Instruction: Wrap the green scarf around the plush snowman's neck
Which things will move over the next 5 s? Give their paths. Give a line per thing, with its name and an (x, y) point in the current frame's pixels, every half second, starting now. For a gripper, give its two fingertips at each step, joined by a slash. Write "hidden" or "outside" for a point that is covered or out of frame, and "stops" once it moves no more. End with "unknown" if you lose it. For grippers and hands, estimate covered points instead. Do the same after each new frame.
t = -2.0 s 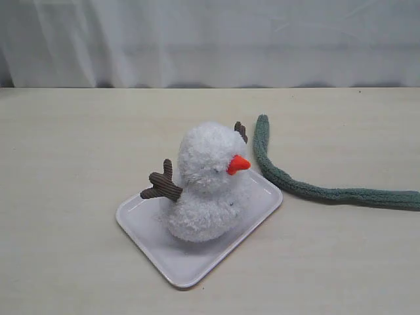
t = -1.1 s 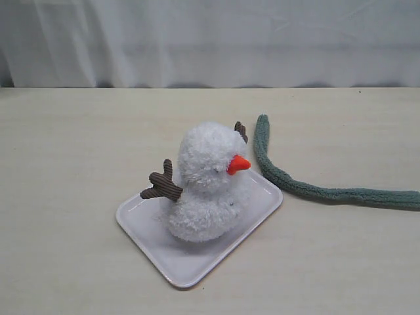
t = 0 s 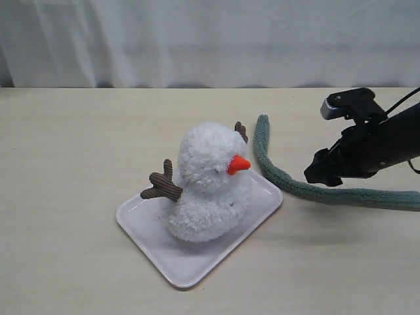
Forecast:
green scarf: (318, 186) (318, 186) (318, 186) (318, 186) (318, 186) (325, 171) (275, 155) (224, 187) (237, 177) (215, 170) (206, 177)
robot's right gripper: (306, 178)/(334, 167) (295, 186)/(319, 170) (296, 190)/(319, 172) (294, 189)/(317, 170) (293, 196)/(310, 179) (302, 160)/(304, 158) (260, 118)/(262, 115) (184, 165)/(182, 159) (231, 119)/(229, 114) (217, 101)/(217, 97) (192, 129)/(192, 126)

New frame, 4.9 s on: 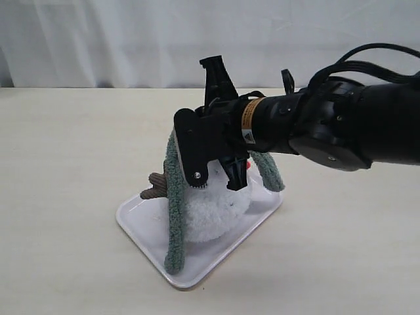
green scarf: (207, 177) (202, 176) (201, 177) (198, 179) (198, 171) (199, 169) (201, 171) (203, 176) (201, 175) stops
white plush snowman: (206, 184) (209, 186) (208, 186) (208, 192) (207, 189) (207, 188) (208, 190) (211, 194) (208, 192) (206, 188) (206, 188)
robot's right gripper: (191, 127)/(190, 124) (209, 122)/(209, 119) (203, 129)/(203, 126) (201, 136)/(208, 97) (215, 121)/(238, 88) (216, 122)/(248, 101) (206, 115)/(238, 97) (222, 143)/(254, 124) (232, 148)/(267, 130) (207, 115)/(210, 114) (196, 125)/(198, 124)

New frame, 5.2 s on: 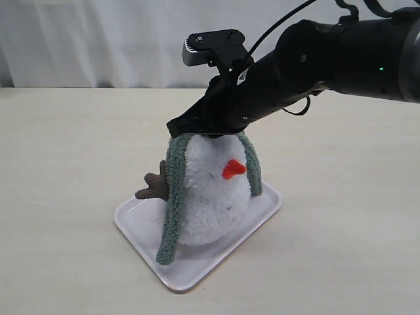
green scarf: (199, 177) (199, 179) (199, 177) (199, 177) (207, 184) (210, 186) (206, 185) stops
robot's right gripper: (194, 130)/(196, 129) (193, 133)/(195, 132) (193, 120)/(195, 119) (181, 137)/(183, 135) (182, 154)/(184, 152) (179, 144)/(182, 143) (178, 141)/(181, 140) (182, 173)/(185, 172) (179, 179)/(186, 174) (193, 235)/(219, 215) (184, 236)/(200, 225)

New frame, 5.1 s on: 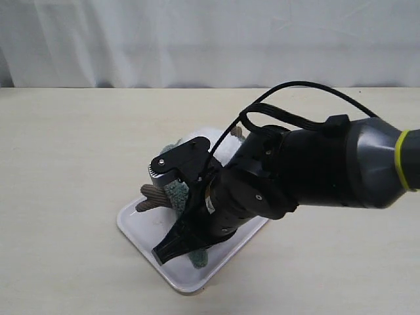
green scarf: (207, 184) (211, 186) (215, 188) (217, 190) (216, 191) (216, 191) (216, 191) (216, 191) (210, 191) (208, 181) (216, 167)
white plush snowman: (206, 189) (207, 188) (209, 188) (209, 188) (209, 188) (209, 188) (209, 188) (209, 188) (204, 187) (204, 175) (214, 157)
white rectangular tray: (200, 219) (200, 219) (200, 219) (200, 219) (200, 219) (200, 219) (200, 219) (200, 219) (197, 219) (200, 207) (208, 190)
robot's right gripper: (193, 233)/(197, 231) (233, 231)/(235, 229) (245, 237)/(247, 235) (231, 243)/(249, 222) (229, 207)/(255, 185) (302, 157)/(330, 147) (281, 193)/(304, 190) (269, 193)/(289, 191) (270, 201)/(275, 201) (280, 199)/(284, 201) (287, 200)/(292, 203)

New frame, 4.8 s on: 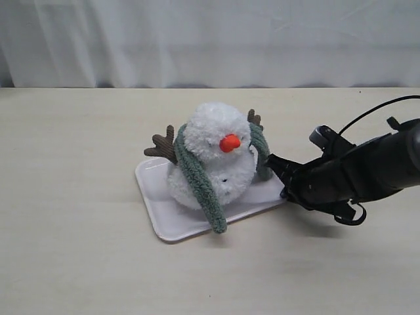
green scarf: (215, 167) (217, 167) (217, 170) (217, 170) (216, 170) (216, 170) (216, 171) (217, 172) (218, 173) (219, 175) (221, 185)
white plush snowman: (213, 157) (215, 157) (215, 160) (215, 160) (215, 160) (215, 160) (215, 160) (215, 161) (215, 161) (215, 162) (217, 166)
robot's right gripper: (287, 202)/(291, 204) (286, 199)/(290, 202) (270, 194)/(291, 202) (277, 174)/(299, 177) (260, 166)/(277, 164) (261, 175)/(275, 167) (256, 167)/(270, 156) (257, 161)/(271, 152) (259, 161)/(261, 160) (256, 169)/(257, 168) (260, 203)/(262, 202)

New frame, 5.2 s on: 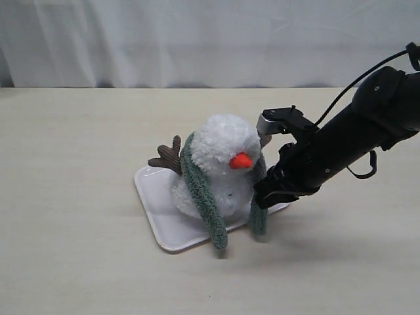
green scarf: (222, 189) (223, 184) (225, 181) (225, 181) (226, 181) (226, 181) (226, 179) (222, 173) (223, 164) stops
white plush snowman: (219, 167) (216, 165) (215, 163) (216, 163) (217, 163) (217, 163) (216, 163) (212, 155) (217, 146) stops
white rectangular tray: (209, 195) (209, 195) (209, 195) (209, 196) (209, 196) (209, 196) (209, 196) (210, 186) (217, 175) stops
robot's right gripper: (258, 204)/(264, 201) (276, 189)/(298, 179) (290, 170)/(306, 167) (271, 188)/(285, 185) (265, 189)/(279, 186) (271, 179)/(285, 175) (273, 185)/(283, 182) (275, 183)/(282, 183) (281, 186)/(287, 187) (277, 179)/(300, 181) (246, 180)/(272, 173)

